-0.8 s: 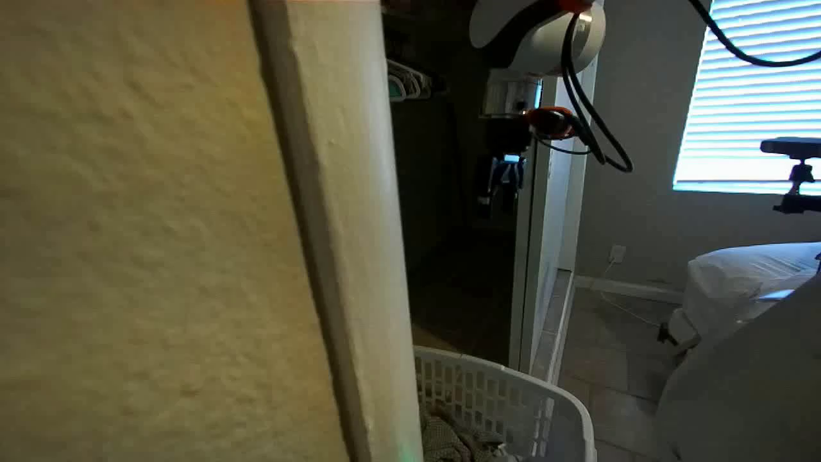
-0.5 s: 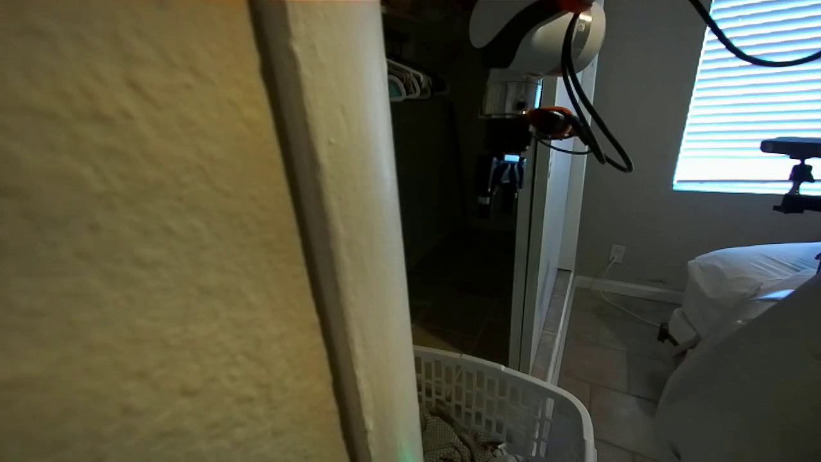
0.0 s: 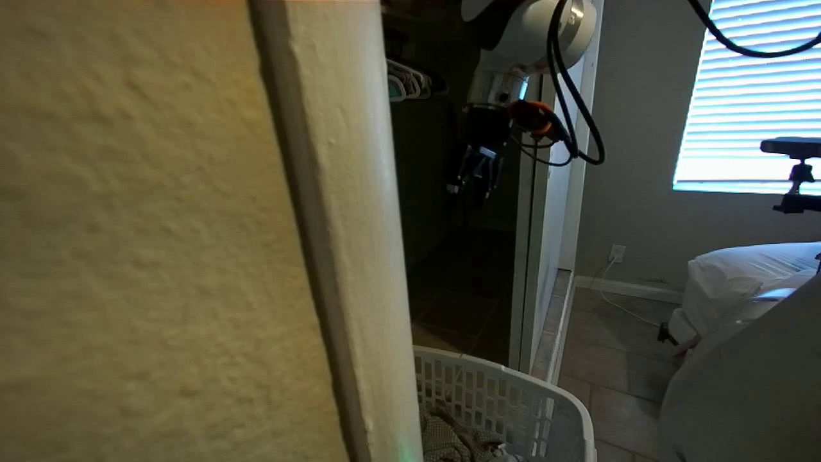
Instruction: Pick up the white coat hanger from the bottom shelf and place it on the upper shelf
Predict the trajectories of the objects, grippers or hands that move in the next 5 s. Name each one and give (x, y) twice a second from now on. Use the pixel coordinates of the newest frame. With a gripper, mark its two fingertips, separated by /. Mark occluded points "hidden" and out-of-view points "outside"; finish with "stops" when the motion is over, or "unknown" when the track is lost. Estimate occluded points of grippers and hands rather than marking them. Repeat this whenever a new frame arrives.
white coat hanger: hidden hidden hidden hidden hidden hidden hidden hidden hidden (362, 190) (386, 193)
gripper: (480, 211)/(457, 209) (377, 182)/(347, 158) (336, 190)/(304, 161) (323, 202)/(295, 162) (305, 220)/(282, 176) (286, 221)/(272, 192) (276, 216)/(274, 212) (289, 199)/(288, 195) (346, 180)/(346, 176) (394, 190)/(393, 186) (426, 205)/(427, 200)

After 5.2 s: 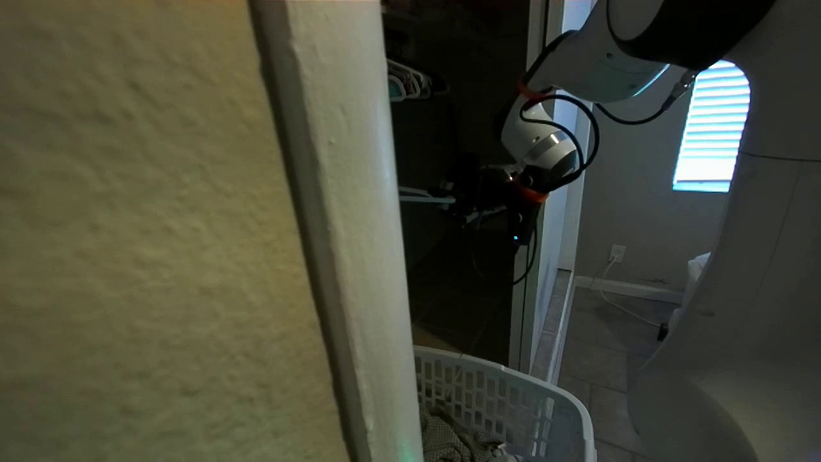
white coat hanger: (396, 193) (388, 184) (375, 154) (362, 116) hidden hidden hidden hidden hidden hidden hidden
gripper: (435, 202)/(435, 198) (425, 197)/(426, 192) (407, 175)/(409, 170) (391, 131)/(392, 126) (355, 104)/(355, 99) (313, 90)/(312, 85) (263, 94)/(262, 88) (223, 103)/(221, 98) (201, 103)/(199, 98) (202, 116)/(192, 91) (225, 131)/(202, 75)

